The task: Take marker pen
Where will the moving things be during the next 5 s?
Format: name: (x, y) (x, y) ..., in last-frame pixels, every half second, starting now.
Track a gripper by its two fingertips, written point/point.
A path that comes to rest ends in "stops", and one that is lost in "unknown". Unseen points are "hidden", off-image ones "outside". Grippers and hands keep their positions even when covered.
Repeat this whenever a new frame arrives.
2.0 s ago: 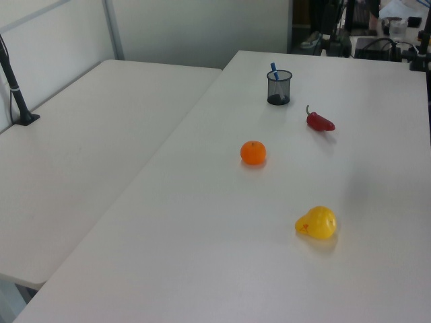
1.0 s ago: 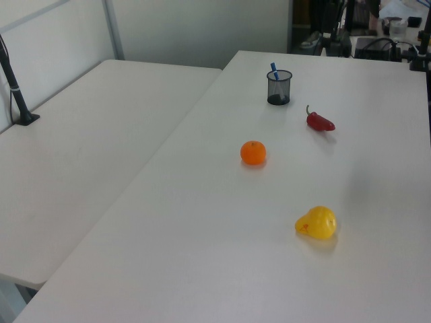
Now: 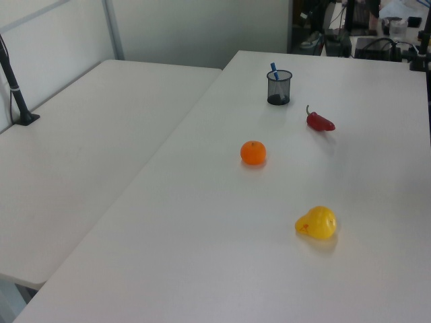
gripper: (312, 18)/(301, 26) (303, 14)/(289, 22) (297, 18)/(282, 27) (289, 32)/(273, 40) (286, 42)/(270, 50) (281, 48)/(267, 55) (279, 55)/(267, 62) (278, 60)/(266, 67) (278, 64)/(266, 70) (277, 64)/(266, 71) (275, 65)/(265, 70)

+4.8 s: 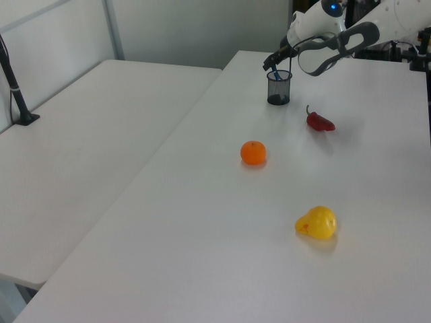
blue and white marker pen: (278, 82) (279, 82) (279, 82) (280, 74) (284, 51) (287, 34) (295, 35) (312, 46) (331, 67) (334, 92) (326, 111)
gripper: (276, 63)/(265, 69) (274, 65)/(266, 70) (271, 67)/(268, 68) (271, 62)/(267, 63) (274, 33)/(271, 35) (279, 11)/(276, 12) (279, 16)/(275, 17) (294, 35)/(291, 35) (304, 61)/(301, 61) (305, 90)/(303, 92) (300, 109)/(299, 112)

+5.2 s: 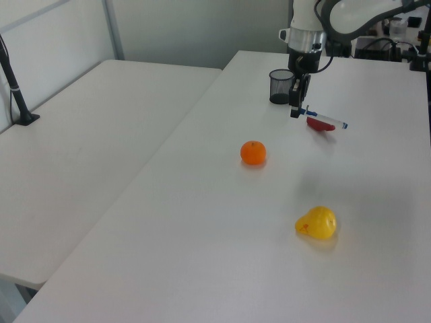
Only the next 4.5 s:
blue and white marker pen: (323, 118) (317, 140) (308, 156) (304, 169) (304, 173) (300, 179) stops
gripper: (296, 115)/(295, 117) (291, 133)/(290, 135) (285, 146)/(283, 149) (279, 160)/(277, 163) (279, 163)/(277, 166) (283, 156)/(275, 169) (284, 148)/(274, 163) (309, 101)/(296, 114) (339, 63)/(323, 75) (345, 41)/(329, 53)

